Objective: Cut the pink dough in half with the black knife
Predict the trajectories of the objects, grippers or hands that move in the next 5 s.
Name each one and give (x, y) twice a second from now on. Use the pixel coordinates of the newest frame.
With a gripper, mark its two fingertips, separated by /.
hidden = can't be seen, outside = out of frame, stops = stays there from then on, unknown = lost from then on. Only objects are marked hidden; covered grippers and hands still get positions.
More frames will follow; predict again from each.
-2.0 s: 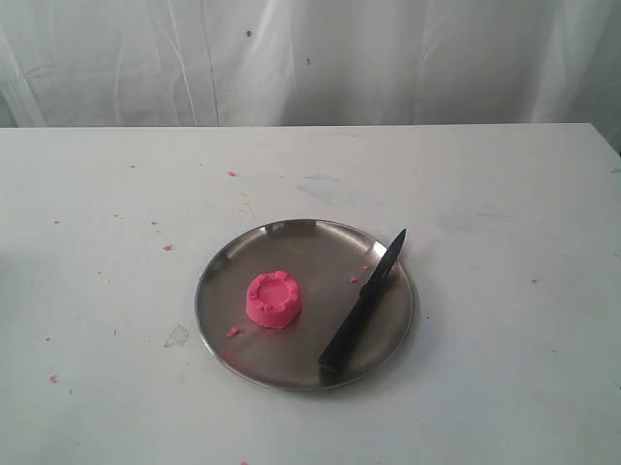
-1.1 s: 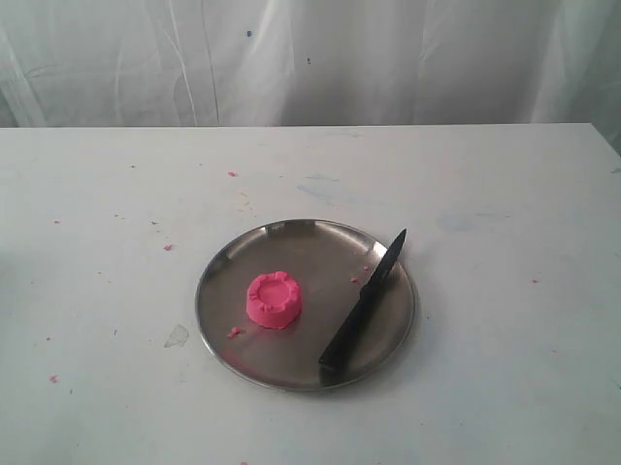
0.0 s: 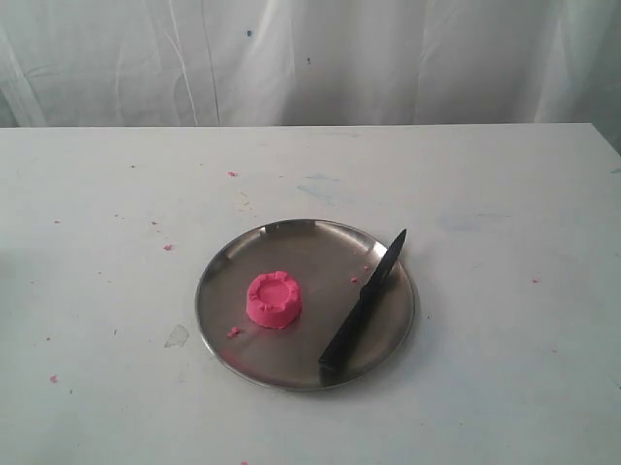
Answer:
black knife: (361, 304) (361, 304) (361, 304) (357, 303) (346, 301) (364, 312) (402, 331) (408, 332) (408, 332) (400, 327) (392, 323)
robot's right gripper: outside (490, 290)/(490, 290) (353, 234)/(357, 232) (332, 321)/(378, 309) (332, 321)/(363, 315) (400, 314)/(418, 303) (410, 356)/(427, 342) (399, 353)/(423, 333) (408, 366)/(432, 346) (405, 343)/(420, 330) (390, 335)/(410, 318)

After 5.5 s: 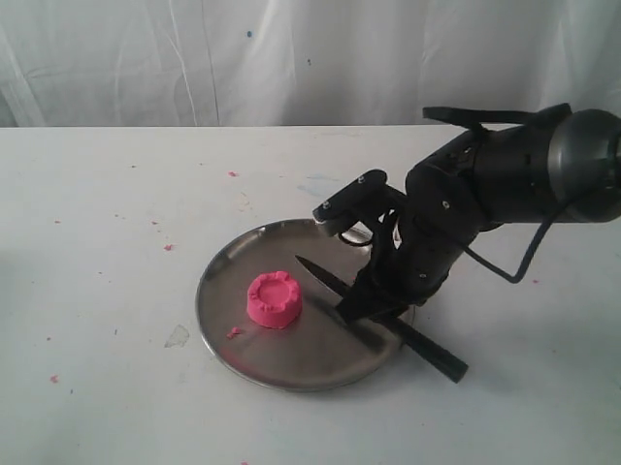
black knife: (384, 318) (383, 322) (382, 324) (382, 324) (382, 323) (384, 318) (386, 311) (383, 303) (382, 311) (379, 317) (376, 319)
robot's right gripper: (374, 312)/(398, 294) (472, 298)/(499, 296) (442, 308)/(481, 312) (404, 333)/(436, 342) (395, 352)/(423, 361) (409, 373)/(426, 377) (405, 371)/(415, 375) (397, 361)/(407, 365) (393, 379)/(409, 387) (402, 360)/(418, 369) (397, 349)/(413, 360)

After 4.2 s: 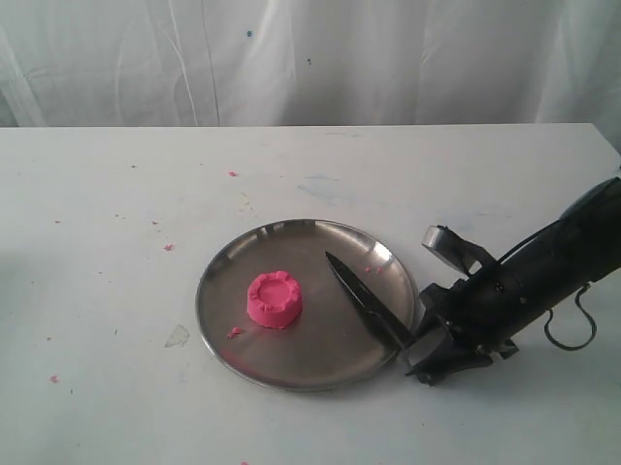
black knife: (381, 315) (378, 318) (374, 321) (371, 324) (376, 306) (376, 306) (376, 305) (361, 257) (331, 190) (303, 179) (307, 174)
robot's right gripper: (395, 370)/(411, 378) (402, 360)/(418, 370) (398, 349)/(413, 360) (400, 348)/(415, 358) (401, 333)/(421, 343) (401, 345)/(421, 357) (392, 359)/(407, 367) (394, 347)/(404, 352) (353, 271)/(365, 269) (347, 270)/(360, 265) (346, 257)/(360, 253)

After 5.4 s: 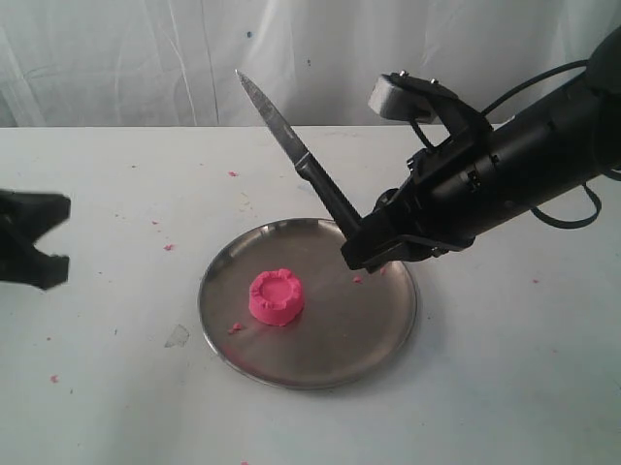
black knife: (310, 170) (334, 189) (375, 212) (381, 216) (374, 214) (359, 232) (340, 268) (327, 288) (328, 297) stops
pink dough: (277, 297) (277, 297) (277, 297) (280, 296) (293, 293) (301, 292) stops
robot's left gripper: (62, 202)/(66, 203) (174, 242)/(176, 244) (247, 307)/(248, 309) (241, 298)/(242, 301) (259, 298)/(261, 301) (278, 277)/(279, 279) (277, 193)/(278, 195) (264, 215)/(266, 217) (267, 235)/(269, 236) (270, 242)/(272, 243) (268, 246)/(269, 247)
robot's right gripper: (346, 256)/(360, 251) (365, 260)/(379, 254) (424, 292)/(440, 286) (417, 289)/(433, 284) (413, 288)/(428, 284) (399, 313)/(413, 305) (402, 335)/(415, 325) (380, 345)/(391, 333) (384, 358)/(396, 345) stops

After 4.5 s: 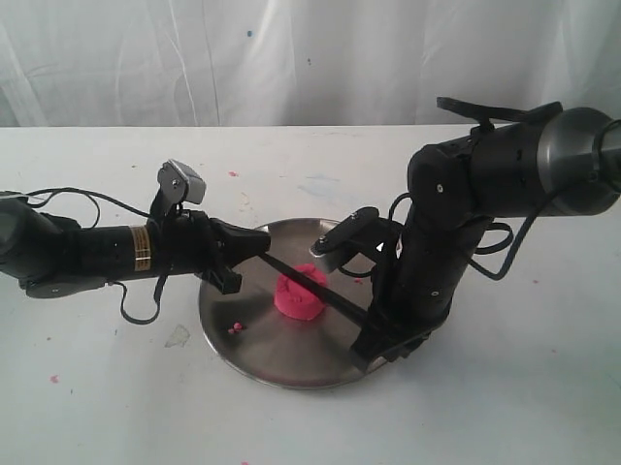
robot's left gripper: (271, 241)/(272, 243) (268, 247)/(269, 248) (268, 246)/(269, 247) (264, 250)/(266, 251) (260, 251)/(262, 252) (256, 242)/(257, 244) (237, 244)/(239, 246) (262, 193)/(264, 194) (261, 242)/(263, 244) (258, 245)/(260, 246) (261, 252)/(262, 253)

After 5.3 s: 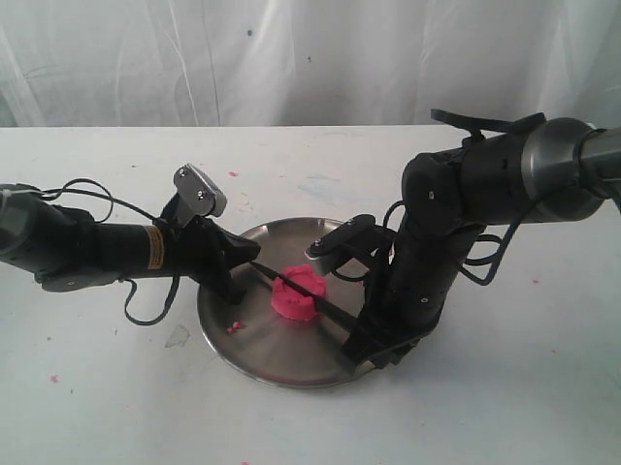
robot's right gripper: (373, 364)/(385, 352) (373, 364)/(385, 352) (369, 363)/(381, 352) (369, 363)/(381, 352) (368, 363)/(381, 352) (365, 359)/(378, 348) (364, 357)/(376, 346) (363, 356)/(376, 345) (357, 347)/(372, 334) stops

